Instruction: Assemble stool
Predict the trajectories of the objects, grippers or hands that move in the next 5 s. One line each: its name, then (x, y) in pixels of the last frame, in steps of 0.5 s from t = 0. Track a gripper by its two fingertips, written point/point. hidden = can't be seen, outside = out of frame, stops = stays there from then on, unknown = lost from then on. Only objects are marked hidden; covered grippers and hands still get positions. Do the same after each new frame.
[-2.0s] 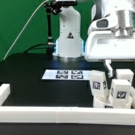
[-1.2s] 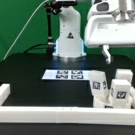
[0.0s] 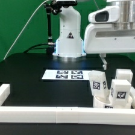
white stool leg: (123, 83) (123, 83) (123, 83) (123, 84) (124, 84) (124, 85) (125, 85) stops
white stool leg: (99, 85) (99, 85) (99, 85) (101, 85) (104, 84) (105, 84) stops
white stool leg: (120, 94) (120, 94) (119, 94) (119, 94) (116, 94) (114, 94) stops
round white stool seat: (113, 103) (113, 103) (113, 103) (114, 103) (115, 103) stops
gripper: (110, 71)/outside (113, 75)/(133, 75) (117, 75)/(130, 75) (118, 76)/(131, 76) (123, 76)/(133, 77) (126, 76)/(131, 78) (126, 72)/(134, 74) (122, 65)/outside (119, 65)/outside (120, 68)/outside (120, 70)/outside

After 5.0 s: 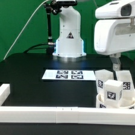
white stool leg: (125, 85) (125, 85) (125, 85) (125, 85) (123, 85) (122, 85) (120, 86) (120, 87) (120, 87) (121, 87) (124, 88)
white stool leg: (105, 84) (105, 84) (105, 84) (105, 84) (102, 83) (100, 83) (99, 83) stops
white stool leg: (113, 94) (113, 94) (113, 94) (112, 94) (108, 94) (104, 93) (101, 93) (99, 93) (98, 93) (98, 93) (100, 93)
round white stool seat: (116, 103) (116, 103) (116, 103) (115, 103) (112, 103) (109, 103) (107, 103) (106, 103) (105, 103) (105, 103) (107, 103)
gripper: (120, 70)/outside (128, 72)/(131, 67) (127, 79)/(125, 72) (126, 79)/(125, 75) (120, 79)/(125, 75) (116, 78)/(127, 76) (114, 78)/(127, 78) (116, 77)/(129, 79) (117, 77)/(127, 80) (124, 78)/(126, 81) (126, 68)/outside

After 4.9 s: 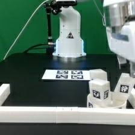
white stool leg: (124, 88) (124, 88) (124, 88) (124, 88) (124, 88) (124, 88) (124, 88) (122, 88) (119, 89) (118, 90) (117, 90)
white stool leg: (99, 83) (99, 83) (99, 83) (99, 83) (99, 83) (99, 83) (99, 83) (99, 83) (100, 83) (101, 83) (103, 84)
white stool leg: (100, 93) (100, 93) (100, 93) (100, 93) (100, 93) (100, 93) (100, 93) (97, 92) (91, 91) stops
round white stool seat: (107, 103) (107, 103) (107, 103) (107, 103) (107, 103) (107, 103) (107, 103) (105, 102) (102, 102) (103, 102) (105, 102)
gripper: (125, 70)/(134, 75) (122, 70)/outside (118, 72)/outside (119, 74)/outside (119, 75)/outside (122, 79)/(129, 73) (117, 85)/(121, 78) (115, 83)/(118, 80) (110, 83)/(119, 81) (108, 83)/(120, 83) (111, 83)/(125, 84)

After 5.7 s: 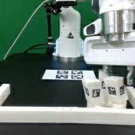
white stool leg: (116, 91) (117, 90) (118, 90) (118, 90) (118, 90) (118, 90) (118, 90) (118, 90) (118, 90) (119, 90) (120, 90)
white stool leg: (106, 84) (119, 84) (124, 84) stops
white stool leg: (94, 92) (97, 88) (99, 86) stops
round white stool seat: (107, 103) (112, 102) (114, 101) stops
gripper: (116, 83)/(127, 84) (122, 82)/(127, 84) (126, 82)/(126, 84) (126, 64)/(133, 65) (120, 69)/outside (118, 68)/outside (116, 69)/outside (114, 71)/outside (117, 77)/(130, 72) (114, 83)/(126, 77) (117, 80)/(124, 78)

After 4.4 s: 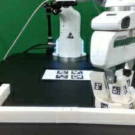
white stool leg: (118, 90) (120, 90) (122, 91) (124, 91) (124, 92) (128, 92) (128, 93) (127, 92) (127, 92) (128, 92) (132, 93)
white stool leg: (124, 83) (123, 83) (122, 83) (122, 83) (122, 83) (120, 83) (120, 83) (119, 83) (119, 83) (119, 83) (115, 80)
white stool leg: (100, 86) (100, 86) (100, 87) (100, 88) (100, 88) (101, 88) (101, 88) (100, 88) (100, 88) (101, 89) (108, 90)
gripper: (114, 82)/(126, 77) (118, 80)/(124, 78) (115, 80)/(127, 79) (117, 79)/(131, 80) (119, 79)/(132, 81) (127, 79)/(134, 81) (131, 78)/(134, 81) (127, 77)/(134, 83) (123, 81)/(130, 87) (126, 82)/(130, 85) outside/(134, 85)

